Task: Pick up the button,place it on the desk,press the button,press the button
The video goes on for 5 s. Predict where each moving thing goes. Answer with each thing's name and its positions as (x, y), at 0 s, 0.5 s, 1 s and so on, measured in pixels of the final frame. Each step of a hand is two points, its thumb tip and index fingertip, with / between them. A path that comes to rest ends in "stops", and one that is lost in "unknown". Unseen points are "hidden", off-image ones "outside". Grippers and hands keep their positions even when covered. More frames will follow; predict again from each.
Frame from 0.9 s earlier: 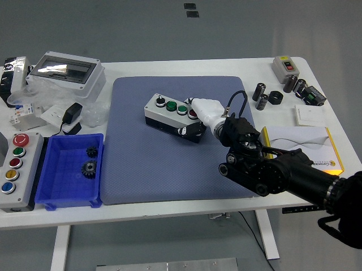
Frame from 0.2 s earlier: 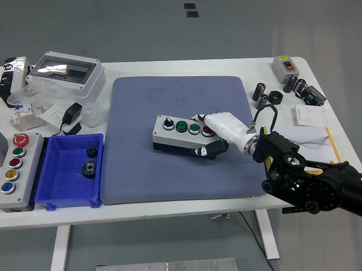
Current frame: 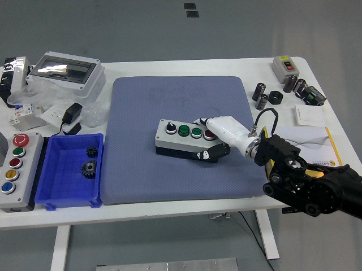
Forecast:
right robot hand: (193, 155)/(193, 123) (192, 160)/(191, 128) (195, 160)/(191, 128) (198, 159)/(189, 128) (199, 159)/(190, 128) (200, 157)/(191, 124) (201, 156)/(192, 121) (223, 141)/(210, 103) (234, 151)/(219, 124) (229, 148)/(214, 132) (227, 149)/(213, 135)

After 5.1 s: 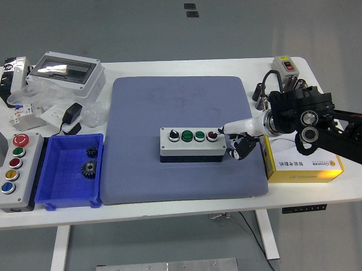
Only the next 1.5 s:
right robot hand: (227, 150)/(213, 135) (227, 126)/(213, 111) (223, 96)/(220, 72) (244, 94)/(261, 60)

